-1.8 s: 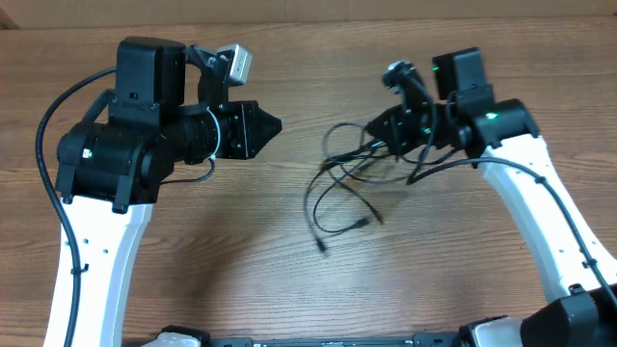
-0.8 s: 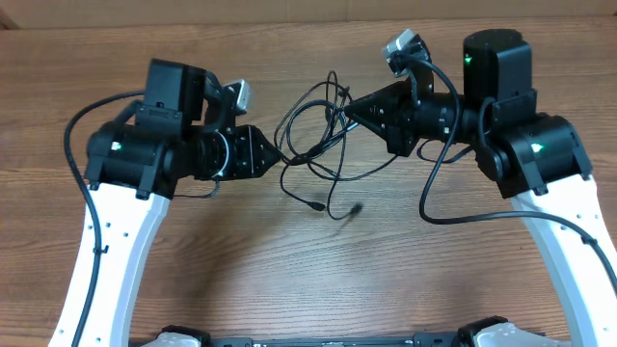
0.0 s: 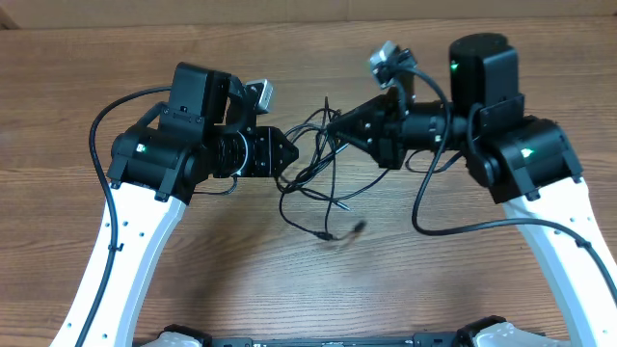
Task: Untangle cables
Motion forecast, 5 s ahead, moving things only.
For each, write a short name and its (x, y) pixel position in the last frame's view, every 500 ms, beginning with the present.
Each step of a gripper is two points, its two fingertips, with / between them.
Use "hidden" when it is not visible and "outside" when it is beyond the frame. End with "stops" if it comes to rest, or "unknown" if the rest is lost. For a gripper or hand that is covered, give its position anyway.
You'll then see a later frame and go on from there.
tangled black cables: (316, 170) (299, 185) (299, 223) (299, 223) (299, 223) (299, 223) (297, 224) (295, 226) (292, 225) (288, 215) (286, 193)
robot's left gripper: (285, 153)/(296, 153) (288, 154)/(292, 153) (291, 150)/(293, 150) (254, 142)/(263, 140) (219, 153)/(228, 149) (226, 159)/(235, 154) (227, 159)/(235, 154) (231, 158)/(239, 154) (232, 158)/(240, 154) (232, 159)/(241, 155) (256, 162)/(266, 161)
robot's right gripper: (330, 129)/(330, 129) (317, 135)/(320, 130) (328, 149)/(366, 124) (330, 184)/(369, 166) (301, 229)/(336, 208) (279, 227)/(311, 215) (272, 222)/(304, 215) (260, 235)/(276, 229) (273, 237)/(273, 237) (255, 191)/(255, 191) (258, 150)/(258, 150)

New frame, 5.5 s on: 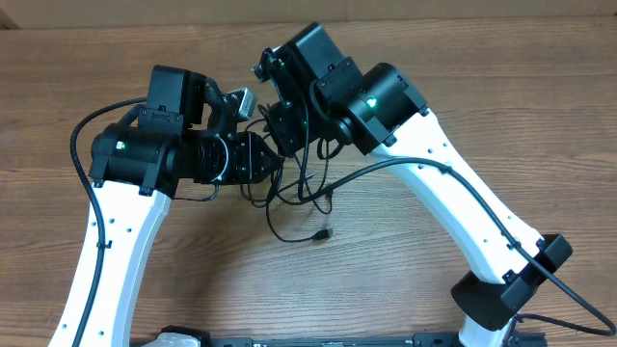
tangled black cables: (283, 172) (280, 143) (281, 123) (288, 119) (296, 124) (313, 130) (318, 136) (320, 140) (333, 139) (316, 135) (297, 155)
robot's left gripper: (268, 164)/(279, 163) (262, 162)/(273, 162) (270, 163)/(278, 162) (266, 165)/(282, 164) (259, 149)/(277, 153) (263, 137)/(283, 143) (293, 131)/(313, 140) (302, 141)/(302, 142) (297, 147)/(297, 147) (281, 148)/(282, 149) (282, 149)/(285, 151)
robot's right gripper: (275, 128)/(275, 128) (268, 114)/(268, 114) (257, 99)/(257, 99) (261, 103)/(261, 103) (276, 99)/(276, 99) (316, 82)/(316, 82) (313, 85)/(313, 85) (321, 86)/(321, 86) (420, 68)/(420, 68) (514, 56)/(518, 58) (406, 79)/(440, 75)

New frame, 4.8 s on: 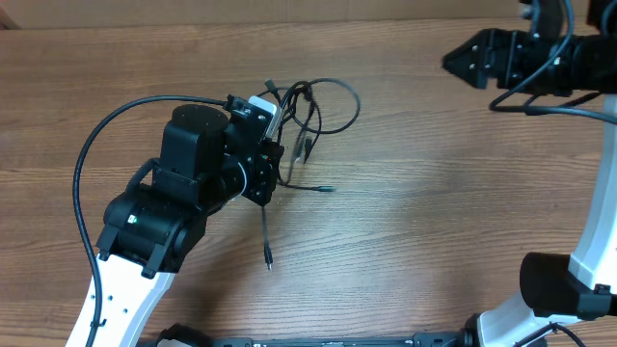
tangled black cables: (299, 133) (293, 188) (293, 186) (298, 182) (299, 174) (288, 148) (220, 160) (228, 169) (268, 172) (276, 162) (276, 162)
robot's left gripper: (278, 148)/(280, 149) (292, 152)/(295, 154) (285, 132)/(288, 133) (285, 123)/(285, 123) (283, 112)/(284, 112) (217, 107)/(217, 106) (179, 106)/(180, 106) (188, 109)/(189, 108) (247, 113)/(247, 113) (260, 98)/(260, 98) (263, 100)/(263, 100)
robot's right gripper: (442, 67)/(480, 71) (361, 107)/(395, 92) (352, 145)/(376, 130) (324, 150)/(338, 120) (326, 154)/(326, 154) (395, 103)/(395, 103) (492, 83)/(492, 83) (450, 100)/(469, 96) (347, 153)/(353, 126) (314, 184)/(315, 156) (310, 176)/(312, 144)

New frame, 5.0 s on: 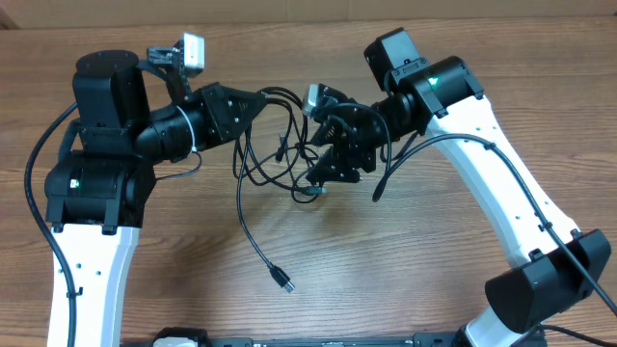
tangled black cables: (276, 162) (276, 166) (277, 151) (277, 141) (296, 132) (351, 133) (407, 134) (364, 160) (325, 186) (330, 184) (329, 182)
robot's left gripper: (263, 100)/(263, 100) (262, 106)/(262, 105) (258, 92)/(259, 91) (213, 94)/(213, 93) (173, 95)/(174, 94) (156, 102)/(161, 96) (204, 119)/(220, 115) (225, 113)/(248, 113) (274, 127)/(298, 131) (297, 147)/(323, 150) (265, 147)/(292, 135)
robot's right gripper: (310, 176)/(312, 144) (316, 164)/(322, 128) (324, 147)/(324, 147) (391, 108)/(391, 108) (472, 92)/(472, 92) (504, 88)/(504, 88) (417, 85)/(417, 85) (369, 123)/(369, 123) (331, 152)/(331, 152) (335, 136)/(335, 136) (336, 133)/(336, 133)

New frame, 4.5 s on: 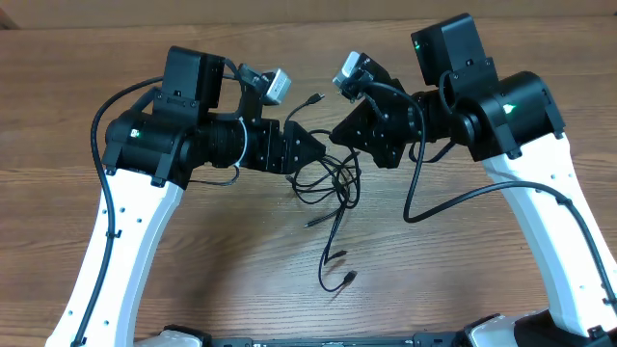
tangled black cables: (330, 184) (329, 182) (328, 180) (326, 177) (326, 177) (330, 179) (335, 188) (341, 197) (345, 204) stops
robot's left gripper: (297, 147)/(323, 150) (265, 147)/(292, 135) (261, 135)/(279, 111) (300, 130)/(315, 105) (319, 107)/(320, 105) (302, 123)/(327, 115) (305, 149)/(323, 172) (307, 148)/(323, 173) (307, 170)/(331, 189) (274, 203)/(320, 187) (315, 199)/(341, 177)
robot's right gripper: (335, 136)/(335, 136) (336, 133)/(336, 133) (335, 130)/(335, 130) (329, 126)/(329, 125) (327, 125)/(327, 125) (338, 122)/(338, 122) (338, 121)/(338, 121) (346, 127)/(349, 120) (393, 100)/(400, 94) (422, 84)/(430, 79) (409, 89)/(417, 83)

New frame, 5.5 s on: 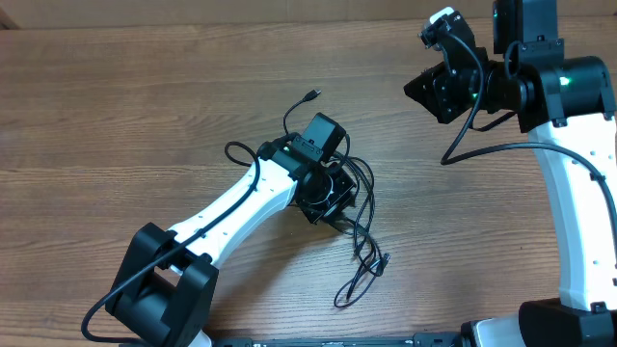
tangled black cables: (347, 205) (345, 204) (345, 204) (323, 173) (289, 144) (273, 137) (275, 143) (277, 150) (286, 148) (299, 140) (312, 132)
robot's left gripper: (343, 214)/(355, 204) (299, 223)/(331, 188) (350, 209)/(355, 205) (319, 146)/(319, 146) (297, 102)/(297, 102) (322, 124)/(322, 124) (314, 121)/(314, 121) (307, 107)/(307, 107) (306, 107)/(306, 107) (281, 100)/(281, 100) (242, 111)/(242, 111)
robot's right gripper: (408, 90)/(417, 85) (408, 90)/(417, 84) (409, 93)/(417, 87) (407, 98)/(418, 91) (369, 143)/(394, 123) (305, 160)/(313, 140) (298, 161)/(304, 154) (291, 149)/(318, 133) (283, 115)/(303, 118) (297, 122)/(298, 122) (334, 108)/(334, 108)

